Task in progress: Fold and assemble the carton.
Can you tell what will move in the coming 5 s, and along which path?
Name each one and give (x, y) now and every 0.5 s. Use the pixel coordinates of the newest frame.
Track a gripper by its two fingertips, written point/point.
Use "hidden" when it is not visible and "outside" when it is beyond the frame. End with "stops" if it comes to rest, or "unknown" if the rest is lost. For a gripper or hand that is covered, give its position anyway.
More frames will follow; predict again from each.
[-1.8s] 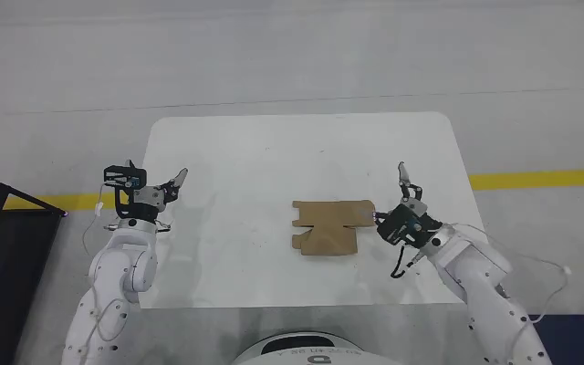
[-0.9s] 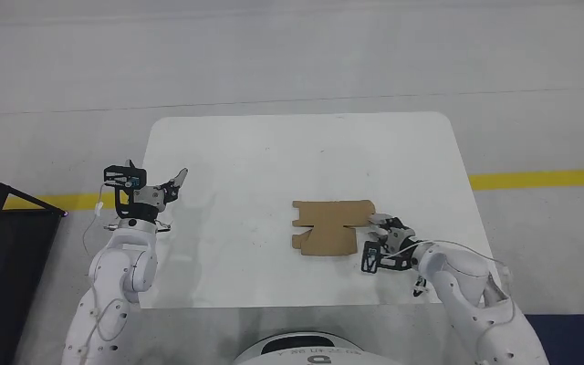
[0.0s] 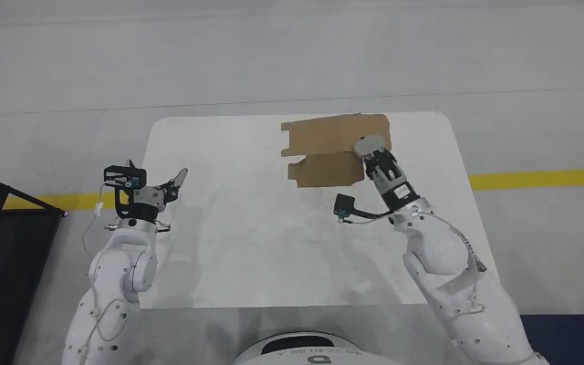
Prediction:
brown cardboard carton: (335, 149) (352, 117) (324, 134) (385, 83) (367, 82) (322, 99) (362, 70) (375, 71) (360, 91) (322, 117) (317, 116)
robot's left gripper: (129, 163)/(189, 171) (129, 163)/(189, 171) (129, 163)/(189, 171) (129, 163)/(189, 171) (129, 163)/(189, 171) (129, 163)/(189, 171) (129, 163)/(189, 171) (129, 163)/(189, 171) (129, 163)/(189, 171) (194, 151)/(244, 170) (242, 163)/(263, 161)
robot's right gripper: (360, 137)/(360, 137) (399, 104)/(399, 104) (369, 127)/(370, 126) (350, 99)/(350, 99) (341, 99)/(341, 98) (301, 114)/(301, 114) (402, 72)/(403, 72) (429, 77)/(429, 77) (380, 105)/(381, 105) (354, 107)/(354, 106) (353, 109)/(354, 109)

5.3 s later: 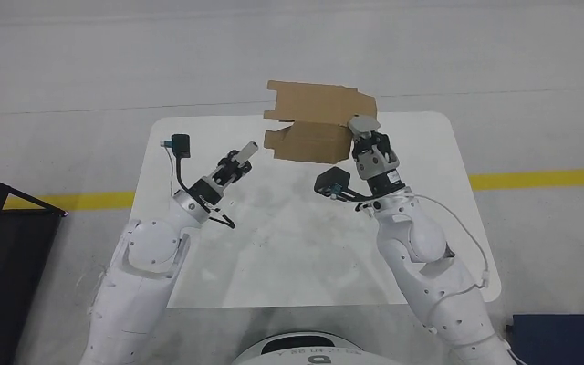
brown cardboard carton: (318, 121) (307, 129) (297, 136) (293, 143) (298, 134) (282, 136) (280, 138) (292, 139) (298, 142) (283, 165) (277, 166)
robot's left gripper: (244, 158)/(256, 146) (257, 156)/(266, 146) (258, 147)/(258, 147) (245, 146)/(251, 142) (239, 167)/(250, 180) (255, 162)/(280, 172) (236, 148)/(269, 158) (221, 146)/(257, 161) (181, 132)/(232, 172) (223, 152)/(244, 209) (243, 168)/(247, 185)
robot's right gripper: (354, 114)/(355, 114) (344, 121)/(345, 121) (331, 128)/(331, 127) (330, 139)/(330, 139) (332, 126)/(332, 125) (318, 132)/(318, 132) (305, 150)/(305, 149) (327, 142)/(328, 142) (337, 144)/(337, 144) (314, 162)/(314, 162) (312, 164)/(312, 163)

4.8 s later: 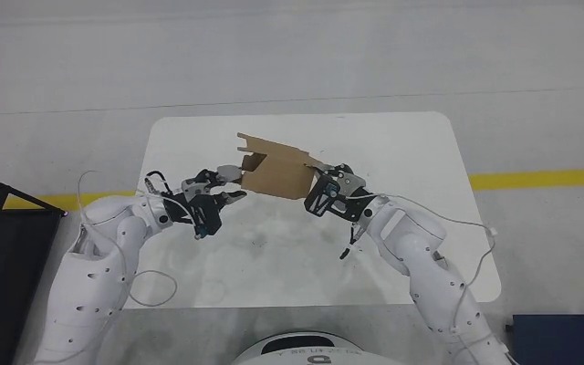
brown cardboard carton: (278, 168) (274, 164) (271, 172) (280, 167) (285, 173) (285, 182) (287, 195) (293, 191) (297, 179) stops
robot's left gripper: (239, 165)/(247, 196) (242, 173)/(242, 174) (238, 174)/(238, 175) (258, 184)/(258, 185) (261, 191)/(261, 192) (262, 203)/(262, 203) (259, 207)/(259, 207) (237, 180)/(257, 222) (209, 169)/(244, 210) (185, 165)/(226, 193) (195, 165)/(232, 193)
robot's right gripper: (313, 164)/(313, 163) (312, 162)/(314, 158) (312, 177)/(363, 132) (290, 243)/(308, 191) (296, 210)/(314, 178) (290, 214)/(311, 173) (279, 217)/(287, 192) (285, 208)/(285, 208) (294, 186)/(294, 186) (307, 176)/(307, 176) (307, 173)/(306, 173)

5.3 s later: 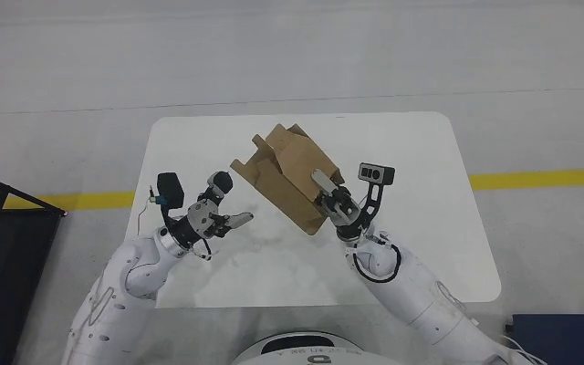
brown cardboard carton: (291, 178) (286, 187) (289, 191) (291, 191) (283, 199) (279, 204) (278, 208) (293, 200) (298, 200) (298, 203) (300, 207)
robot's left gripper: (228, 174)/(254, 218) (250, 169)/(274, 216) (247, 162)/(276, 205) (196, 151)/(225, 183) (204, 140)/(239, 177) (222, 141)/(258, 181) (235, 148)/(271, 191) (209, 137)/(242, 175) (195, 138)/(236, 167) (230, 139)/(269, 161) (240, 142)/(280, 165)
robot's right gripper: (312, 170)/(311, 170) (302, 184)/(302, 184) (292, 198)/(292, 198) (319, 179)/(318, 179) (297, 184)/(297, 184) (287, 192)/(286, 192) (286, 193)/(286, 194) (313, 178)/(312, 178) (307, 181)/(306, 181) (310, 184)/(310, 184) (313, 188)/(312, 188)

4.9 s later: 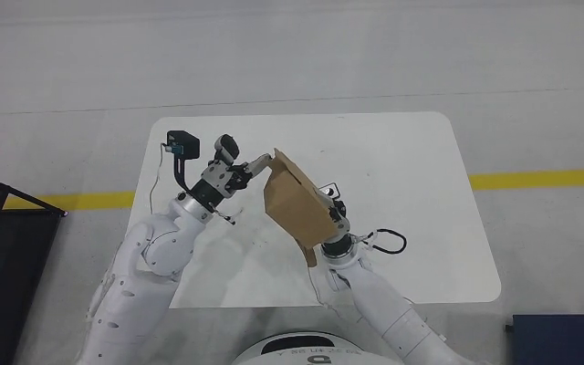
brown cardboard carton: (301, 205) (295, 213) (296, 212) (293, 217) (294, 214) (296, 214) (298, 217) (297, 221) (285, 229) (282, 235) (283, 238)
robot's left gripper: (232, 139)/(272, 160) (247, 147)/(288, 178) (219, 134)/(261, 166) (245, 142)/(284, 194) (238, 134)/(281, 185) (197, 128)/(227, 142) (230, 156)/(239, 150) (248, 194)/(217, 153) (251, 209)/(204, 160) (261, 219)/(224, 170) (252, 217)/(213, 170)
robot's right gripper: (313, 187)/(312, 187) (306, 193)/(305, 193) (307, 192)/(306, 192) (303, 197)/(302, 197) (306, 198)/(306, 198) (318, 193)/(318, 194) (314, 195)/(314, 195) (304, 209)/(304, 210) (289, 216)/(289, 216) (284, 223)/(283, 223) (287, 224)/(287, 224)

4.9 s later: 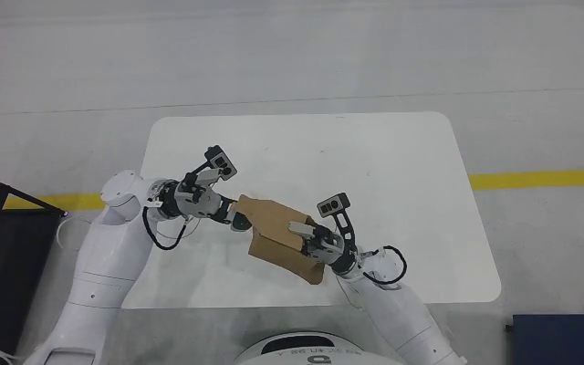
brown cardboard carton: (285, 238) (280, 241) (279, 242) (278, 242) (283, 238) (283, 234) (285, 229) (286, 229) (291, 232) (301, 229) (297, 231)
robot's left gripper: (257, 220)/(219, 172) (249, 214)/(207, 165) (256, 222)/(217, 174) (262, 224)/(246, 193) (263, 221)/(260, 208) (250, 227)/(245, 205) (255, 228)/(251, 206) (262, 225)/(261, 205) (269, 228)/(274, 212) (269, 231)/(275, 219) (273, 232)/(279, 222)
robot's right gripper: (287, 223)/(286, 224) (280, 228)/(280, 228) (280, 229)/(280, 229) (280, 227)/(279, 227) (287, 221)/(287, 221) (288, 218)/(287, 219) (294, 212)/(294, 212) (298, 209)/(297, 210) (299, 214)/(298, 214) (311, 209)/(310, 210) (305, 211)/(305, 211)

